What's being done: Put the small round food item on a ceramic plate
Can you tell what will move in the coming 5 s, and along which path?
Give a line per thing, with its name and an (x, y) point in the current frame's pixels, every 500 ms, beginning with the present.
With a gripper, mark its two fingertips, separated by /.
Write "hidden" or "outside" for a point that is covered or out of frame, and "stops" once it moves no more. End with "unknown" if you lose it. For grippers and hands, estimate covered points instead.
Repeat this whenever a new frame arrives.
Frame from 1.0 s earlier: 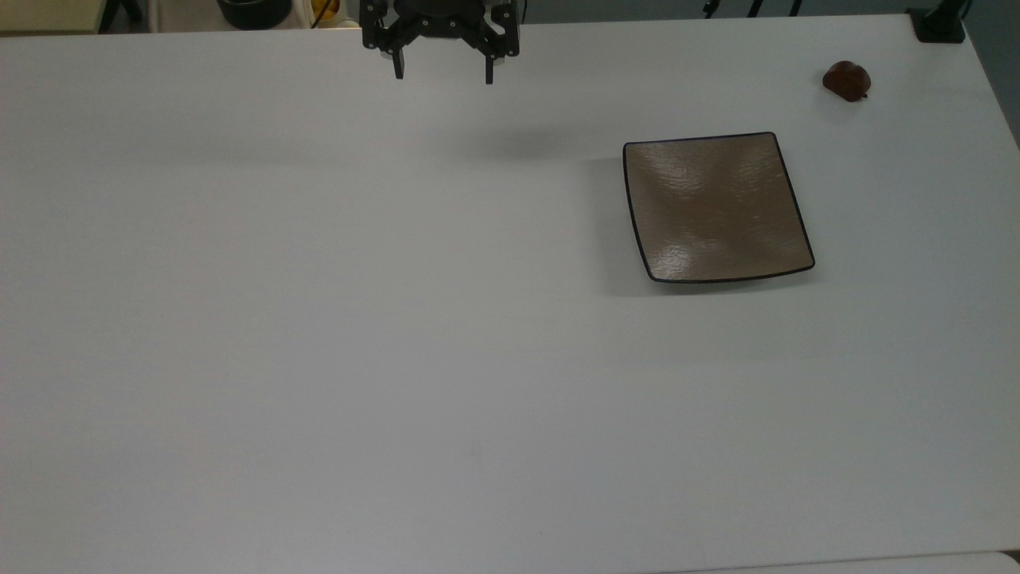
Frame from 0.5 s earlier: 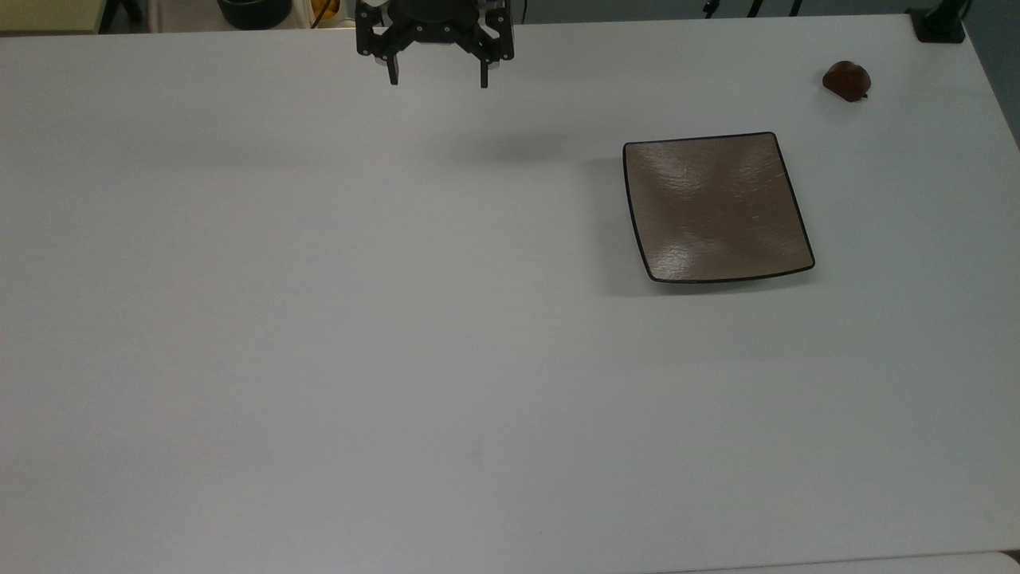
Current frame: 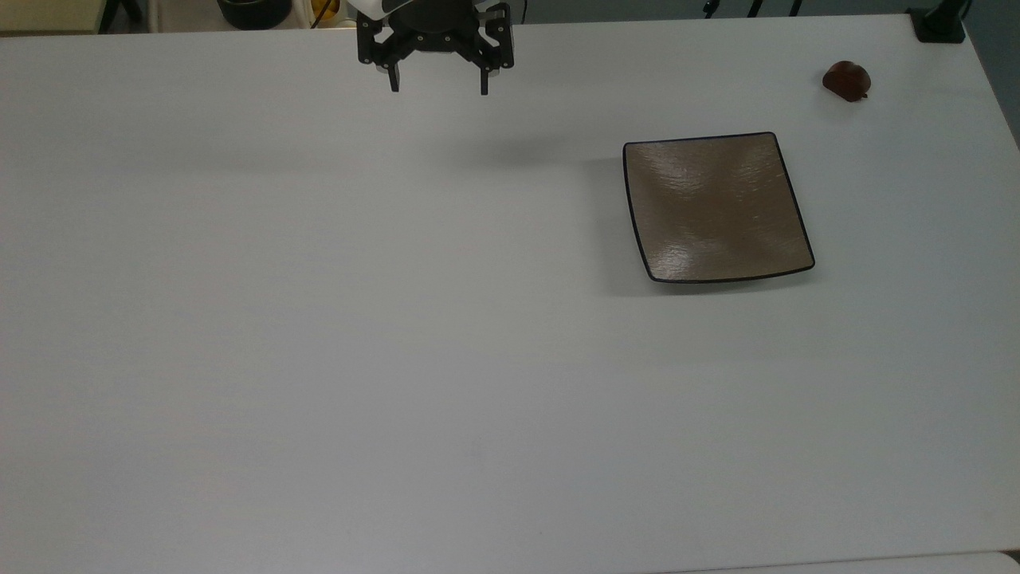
gripper: (400, 86)/(481, 89) (400, 87)/(481, 90) (425, 84)/(505, 85) (545, 78)/(624, 62) (705, 109)/(773, 77) (781, 100)/(838, 61) (819, 92)/(862, 51) (838, 87)/(873, 49) (833, 112)/(861, 84) (848, 100)/(856, 93) (866, 100)/(870, 96)

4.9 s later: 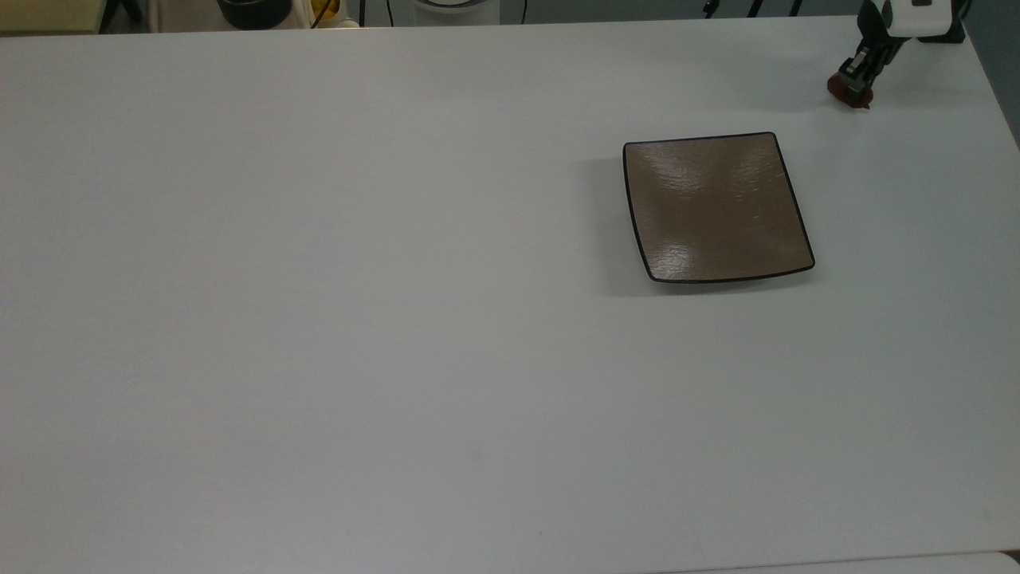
small reddish-brown round food item: (849, 91) (849, 123) (838, 159) (801, 197) (774, 213) (729, 224) (701, 231) stops
gripper: (858, 100)/(863, 95) (873, 113)/(878, 110) (841, 169)/(846, 166) (804, 204)/(811, 202) (777, 221)/(786, 219) (717, 239)/(730, 237) (690, 236)/(748, 226) (673, 203)/(737, 194) (581, 137)/(652, 139) (490, 125)/(563, 138) (416, 79)/(494, 91)

